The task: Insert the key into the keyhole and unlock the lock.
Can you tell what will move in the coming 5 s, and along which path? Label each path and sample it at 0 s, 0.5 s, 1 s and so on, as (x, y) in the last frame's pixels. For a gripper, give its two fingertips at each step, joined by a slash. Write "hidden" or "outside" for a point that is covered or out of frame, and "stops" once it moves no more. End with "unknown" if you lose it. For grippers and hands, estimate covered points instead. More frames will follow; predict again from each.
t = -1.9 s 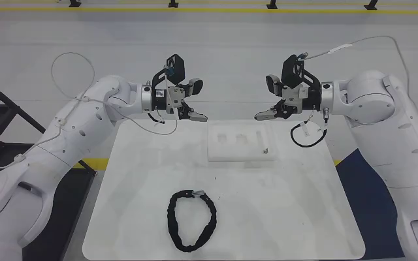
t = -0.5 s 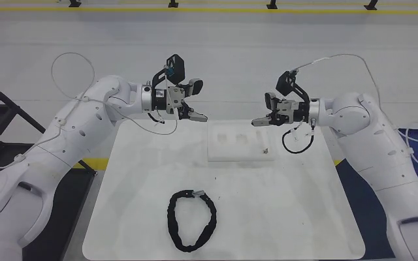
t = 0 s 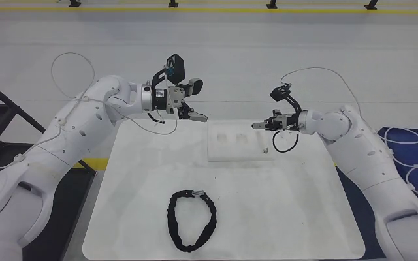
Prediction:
small metal key: (265, 151) (265, 151) (265, 151) (265, 151) (265, 151) (265, 151) (265, 151) (266, 149) (261, 149) (253, 145) (259, 133)
robot's right gripper: (251, 127)/(270, 117) (247, 142)/(271, 140) (246, 144)/(270, 143) (245, 147)/(272, 147) (246, 150)/(274, 150) (255, 151)/(267, 151) (263, 152)/(265, 152) (266, 149)/(266, 149) (258, 145)/(258, 145) (252, 144)/(253, 144) (260, 133)/(260, 133)

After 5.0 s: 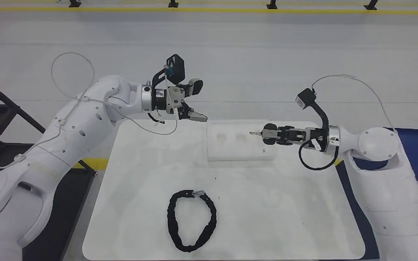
small metal key: (259, 133) (259, 133) (259, 133) (259, 133) (259, 133) (259, 133) (259, 133) (259, 133) (259, 134) (255, 140) (250, 150)
black sleeved chain lock: (192, 220) (192, 220) (192, 220) (192, 220) (192, 220) (192, 220) (192, 220) (192, 220) (192, 217) (196, 201) (204, 183)
robot's left gripper: (202, 84)/(207, 121) (202, 84)/(207, 121) (201, 100)/(206, 136) (196, 139)/(198, 173) (195, 159)/(194, 193) (197, 157)/(197, 191) (194, 172)/(191, 208) (198, 178)/(194, 211) (199, 193)/(199, 194) (205, 178)/(205, 180) (213, 159)/(213, 160)
robot's right gripper: (260, 133)/(260, 133) (260, 133)/(261, 133) (260, 133)/(261, 133) (260, 133)/(261, 133) (260, 133)/(261, 133) (260, 133)/(261, 133) (260, 133)/(261, 133) (260, 133)/(261, 133) (260, 133)/(261, 133) (259, 134)/(259, 134) (249, 149)/(249, 149)

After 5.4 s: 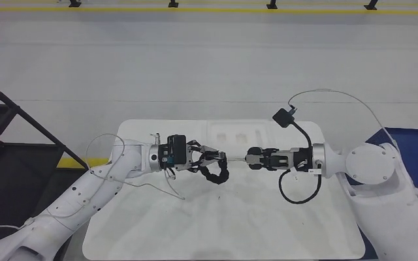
small metal key: (244, 159) (244, 163) (244, 166) (245, 169) (243, 170) (243, 170) (243, 171) (243, 172) stops
black sleeved chain lock: (214, 168) (214, 172) (215, 176) (220, 178) stops
robot's left gripper: (220, 154)/(220, 156) (220, 155)/(220, 156) (224, 155)/(224, 157) (230, 163)/(230, 164) (232, 165)/(232, 166) (232, 166)/(232, 167) (231, 164)/(230, 166) (231, 165)/(231, 167) (231, 165)/(230, 166) (231, 166)/(231, 167) (232, 170)/(232, 172)
robot's right gripper: (244, 158)/(245, 158) (245, 157)/(245, 157) (243, 165)/(244, 164) (245, 167)/(245, 167) (241, 169)/(242, 169) (241, 168)/(242, 168) (242, 172)/(242, 172) stops

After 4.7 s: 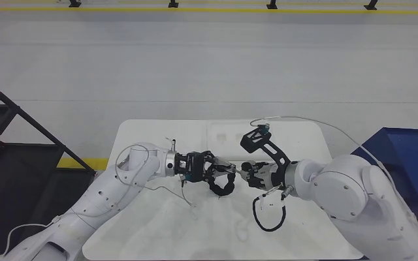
small metal key: (241, 173) (240, 174) (237, 173) (235, 168) (233, 157) (231, 154) (229, 157) (229, 160) (228, 164) (227, 168) (228, 170)
black sleeved chain lock: (221, 179) (223, 181) (221, 184) (219, 181) (214, 175) (210, 175) (211, 177) (212, 178) (209, 182) (209, 185) (209, 185)
robot's left gripper: (232, 167)/(232, 169) (233, 171)/(232, 172) (234, 172)/(234, 173) (229, 169)/(229, 170) (223, 158)/(223, 160) (219, 157)/(220, 158) (222, 161)/(222, 162) (221, 161)/(221, 162) (220, 167)/(220, 169) (220, 171)/(220, 172) (221, 172)/(221, 174)
robot's right gripper: (240, 173)/(240, 173) (239, 173)/(239, 173) (235, 172)/(236, 172) (222, 176)/(246, 155) (229, 195)/(248, 152) (229, 195)/(248, 150) (222, 206)/(233, 154) (222, 201)/(234, 150) (237, 197)/(241, 146) (233, 178)/(234, 158) (230, 173)/(231, 166)

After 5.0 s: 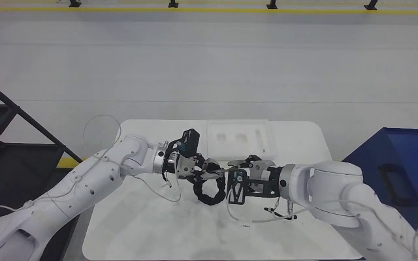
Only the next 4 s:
small metal key: (228, 170) (229, 172) (229, 169) (224, 168) (222, 182) (221, 192) stops
black sleeved chain lock: (209, 185) (210, 187) (218, 194) (215, 193) (213, 196) stops
robot's left gripper: (221, 172)/(221, 174) (221, 174)/(221, 175) (219, 169)/(218, 171) (214, 168)/(214, 169) (212, 181)/(212, 182) (213, 166)/(212, 191) (208, 108)/(210, 145) (199, 81)/(204, 119) (199, 79)/(204, 117)
robot's right gripper: (230, 173)/(231, 166) (227, 171)/(227, 170) (224, 175)/(230, 159) (232, 184)/(249, 143) (238, 182)/(254, 145) (239, 180)/(252, 144) (248, 151)/(257, 116) (253, 126)/(263, 89) (254, 124)/(264, 88)

